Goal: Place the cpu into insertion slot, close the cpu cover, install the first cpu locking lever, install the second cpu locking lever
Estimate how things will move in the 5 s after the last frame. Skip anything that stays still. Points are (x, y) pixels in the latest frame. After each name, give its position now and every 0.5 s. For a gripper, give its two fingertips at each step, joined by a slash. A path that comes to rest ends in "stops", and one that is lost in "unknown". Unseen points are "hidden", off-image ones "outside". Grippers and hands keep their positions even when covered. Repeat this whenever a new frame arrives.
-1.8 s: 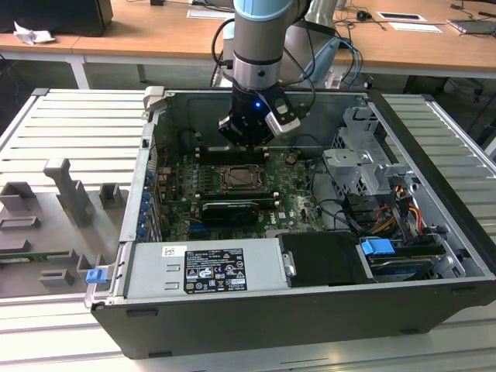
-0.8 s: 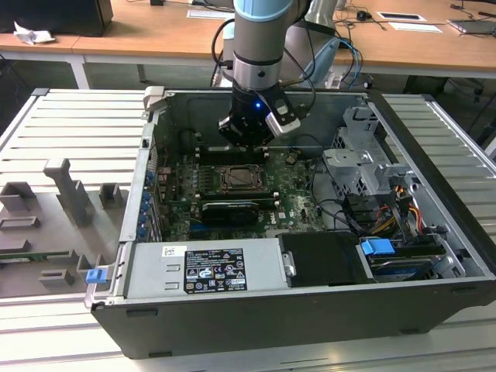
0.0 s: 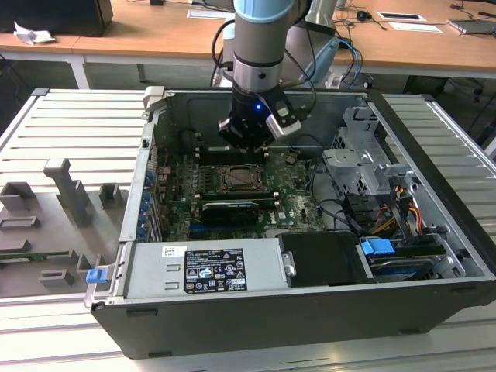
gripper: (248, 163)/(248, 163) (249, 160)/(248, 160) (249, 157)/(249, 157) (250, 162)/(249, 162) (250, 164)/(250, 164) (250, 164)/(250, 164) (251, 166)/(250, 166) (252, 173)/(252, 173) (251, 175)/(251, 175) stops

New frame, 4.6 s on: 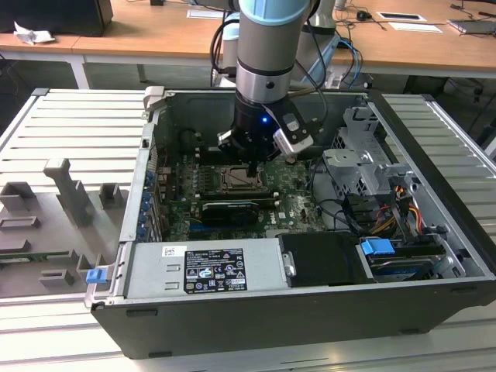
gripper: (251, 177)/(251, 177) (250, 178)/(250, 178) (249, 181)/(249, 181) (246, 181)/(246, 181) (245, 182)/(245, 182) (240, 183)/(240, 183) (233, 186)/(233, 186) (232, 190)/(232, 190) (229, 189)/(229, 189) (225, 190)/(225, 190) (224, 190)/(223, 190)

